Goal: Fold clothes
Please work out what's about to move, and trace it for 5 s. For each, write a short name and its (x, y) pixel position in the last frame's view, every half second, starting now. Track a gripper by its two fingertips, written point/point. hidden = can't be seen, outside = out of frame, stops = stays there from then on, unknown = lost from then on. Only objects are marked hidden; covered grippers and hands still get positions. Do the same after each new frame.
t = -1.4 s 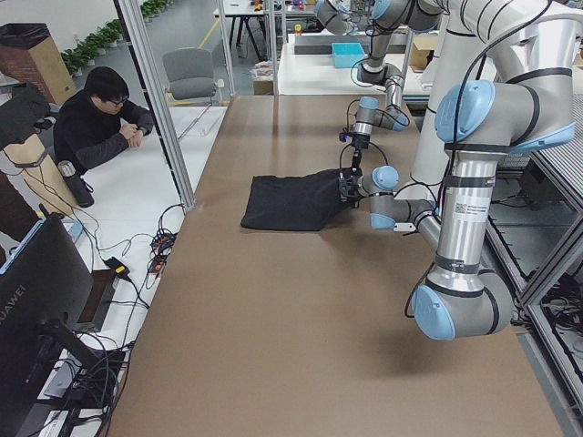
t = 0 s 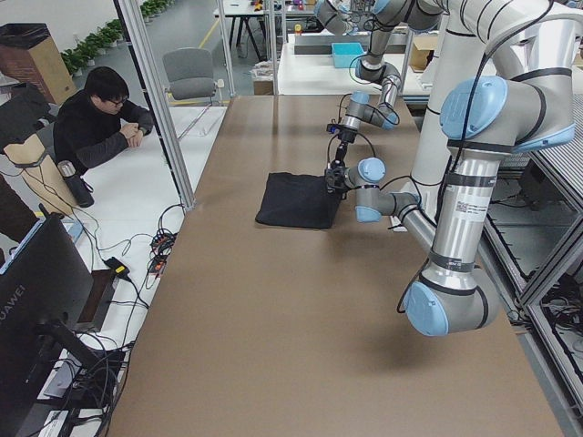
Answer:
left gripper: (340, 199)/(343, 198) (316, 203)/(320, 202) (293, 207)/(297, 206) (277, 214)/(282, 213) (267, 223)/(272, 223) (256, 232)/(262, 232) (250, 242)/(256, 242) (245, 253)/(251, 252) (238, 265)/(245, 265) (231, 278)/(240, 278) (225, 290)/(234, 291)
right gripper: (333, 171)/(337, 172) (317, 173)/(320, 174) (300, 175)/(303, 176) (295, 177)/(298, 178) (296, 178)/(300, 180) (298, 180)/(302, 182) (294, 185)/(297, 187) (288, 191)/(290, 194) (280, 173)/(283, 174) (273, 152)/(276, 151) (265, 131)/(269, 128)

